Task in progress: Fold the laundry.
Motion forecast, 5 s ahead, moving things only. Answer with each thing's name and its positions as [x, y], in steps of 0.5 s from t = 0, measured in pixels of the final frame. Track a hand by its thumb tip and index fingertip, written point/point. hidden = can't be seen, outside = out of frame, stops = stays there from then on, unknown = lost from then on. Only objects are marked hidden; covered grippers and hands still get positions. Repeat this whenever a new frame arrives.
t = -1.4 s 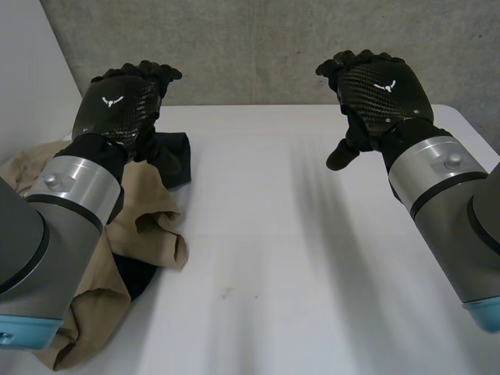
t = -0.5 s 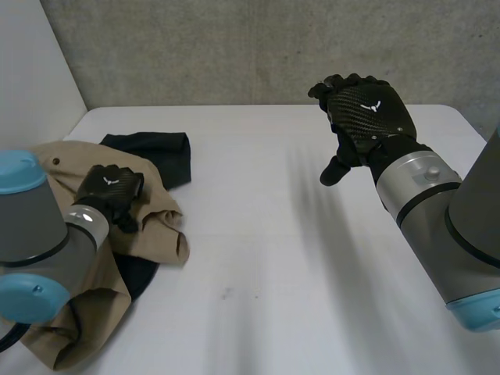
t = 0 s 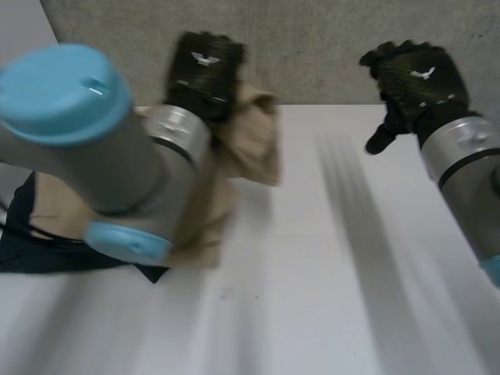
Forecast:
khaki shorts: [172, 184] [204, 202] [237, 219] [250, 227] [215, 227] [234, 230] [249, 235] [257, 237] [272, 225] [312, 197] [295, 79]
left robot hand: [227, 113]/[242, 66] [175, 164]/[191, 117] [124, 216]/[139, 167] [109, 238]/[131, 187] [80, 150]/[87, 125] [301, 187]/[336, 133] [231, 233]/[257, 173] [194, 256]/[212, 204] [197, 224]/[212, 191] [191, 160]/[203, 133] [177, 58]/[184, 34]
right robot hand: [370, 150]/[362, 62] [363, 170]/[348, 86] [357, 190]/[335, 111] [352, 202]/[329, 127] [352, 205]/[329, 130] [392, 161]/[380, 80] [380, 225]/[350, 160] [369, 253]/[336, 211] [379, 207]/[362, 184] [418, 128]/[411, 105] [429, 30]/[425, 18]

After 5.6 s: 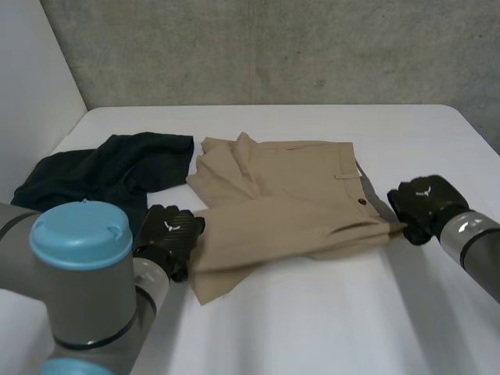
khaki shorts: [289, 207] [289, 209] [289, 211] [286, 193] [320, 113] [248, 122] [203, 121] [204, 148] [207, 157] [220, 152] [274, 129]
left robot hand: [183, 277]/[200, 238] [192, 286]/[210, 244] [201, 296]/[221, 249] [202, 239]/[216, 201] [162, 72]/[170, 43] [170, 21]/[178, 12] [177, 12]/[186, 5] [182, 38]/[193, 18] [196, 50]/[207, 29] [196, 51]/[208, 28] [183, 68]/[196, 43]
right robot hand: [409, 236]/[397, 217] [410, 241]/[398, 220] [411, 245]/[398, 224] [422, 212]/[411, 192] [498, 27]/[498, 4] [492, 8]/[483, 1] [417, 78]/[402, 56] [316, 211]/[306, 156] [276, 245]/[276, 190] [287, 225]/[292, 172] [405, 97]/[394, 66]

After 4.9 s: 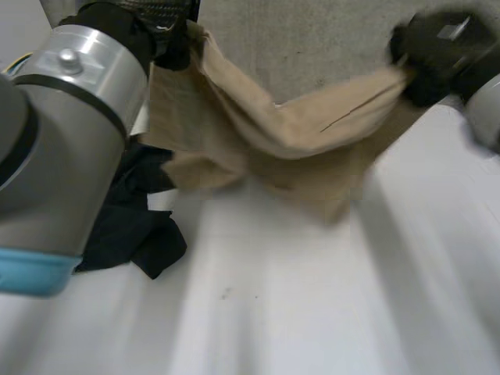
khaki shorts: [273, 129] [276, 127] [279, 126] [289, 174] [309, 224] [322, 248] [325, 232] [328, 216] [342, 217] [376, 226] [345, 217]
left robot hand: [182, 63]/[195, 37] [187, 92]/[198, 67] [192, 121]/[201, 96] [203, 197]/[214, 171] [200, 242]/[220, 213] [204, 253]/[226, 216] [215, 213]/[235, 159] [227, 173]/[243, 103] [224, 225]/[244, 149] [214, 243]/[233, 168] [219, 221]/[235, 143]
right robot hand: [408, 94]/[397, 63] [396, 110]/[385, 82] [384, 127]/[373, 102] [375, 193]/[360, 168] [404, 257]/[382, 229] [425, 279]/[400, 246] [432, 239]/[413, 197] [439, 199]/[427, 148] [445, 253]/[430, 211] [486, 247]/[472, 214] [324, 252]/[312, 230]

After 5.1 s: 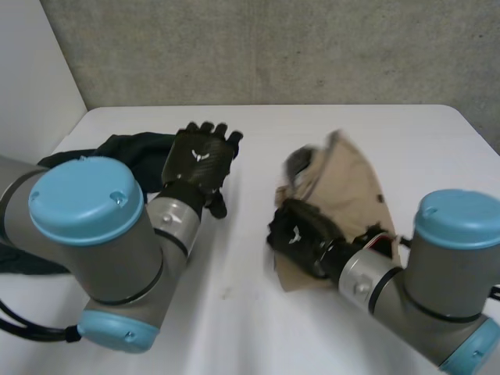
khaki shorts: [336, 215] [328, 233] [328, 235] [328, 237] [328, 237] [328, 237] [328, 237] [330, 236] [329, 236] [326, 221] [322, 196]
left robot hand: [220, 214]/[237, 136] [266, 195]/[282, 115] [298, 244]/[317, 174] [270, 246]/[283, 176] [230, 199]/[242, 116] [191, 152]/[201, 55] [224, 216]/[245, 120] [223, 225]/[243, 130] [223, 227]/[242, 133] [221, 229]/[240, 139] [219, 233]/[237, 146]
right robot hand: [281, 254]/[270, 234] [349, 231]/[321, 160] [372, 239]/[347, 177] [381, 234]/[358, 171] [414, 177]/[404, 97] [448, 121]/[451, 23] [391, 268]/[374, 198] [377, 277]/[363, 211] [381, 281]/[372, 218] [377, 247]/[368, 198] [367, 188]/[356, 159]

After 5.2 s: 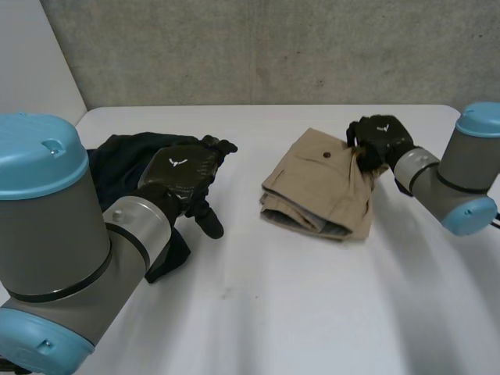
khaki shorts: [320, 186] [407, 162] [453, 167] stops
dark navy shorts: [98, 205] [98, 205] [98, 205] [98, 205] [98, 205] [99, 205] [140, 202] [209, 216] [223, 242] stops
left robot hand: [218, 234]/[235, 148] [216, 238]/[233, 156] [215, 238]/[232, 157] [210, 222]/[225, 136] [179, 195]/[186, 107] [129, 214]/[134, 152] [149, 234]/[166, 198] [199, 235]/[219, 191] [175, 310]/[198, 252] [179, 366]/[205, 304] [183, 345]/[205, 301]
right robot hand: [362, 164]/[351, 143] [453, 157]/[451, 138] [498, 168]/[498, 145] outside outside [312, 252]/[277, 179] [336, 276]/[302, 204] [364, 249]/[338, 177] [367, 246]/[342, 174] [367, 249]/[341, 177] [367, 252]/[341, 180]

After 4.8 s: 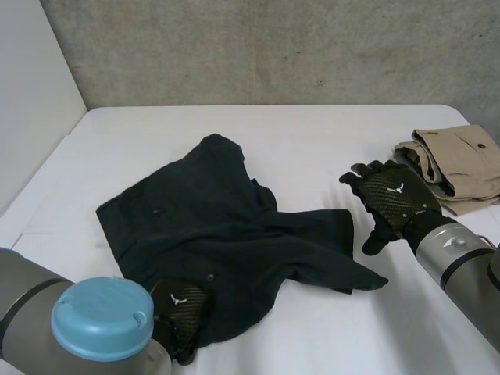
dark navy shorts: [223, 242] [223, 234] [223, 227] [224, 227] [224, 227] [221, 223] [215, 213] [208, 198] [229, 133] [254, 67] [258, 166]
left robot hand: [186, 359]/[209, 309] [217, 311]/[240, 262] [271, 258]/[295, 202] [226, 266]/[246, 198] [173, 343]/[189, 284] [160, 322]/[174, 282] [146, 291]/[156, 255] [121, 192]/[131, 163] [121, 94]/[131, 79] [127, 9]/[136, 7] [170, 213]/[181, 180]
right robot hand: [366, 251]/[341, 180] [372, 245]/[347, 174] [379, 236]/[355, 164] [361, 244]/[322, 179] [334, 257]/[290, 205] [317, 249]/[280, 215] [311, 222]/[283, 194] [333, 175]/[308, 148] [363, 89]/[345, 75] [393, 7]/[381, 6] [348, 185]/[332, 159]

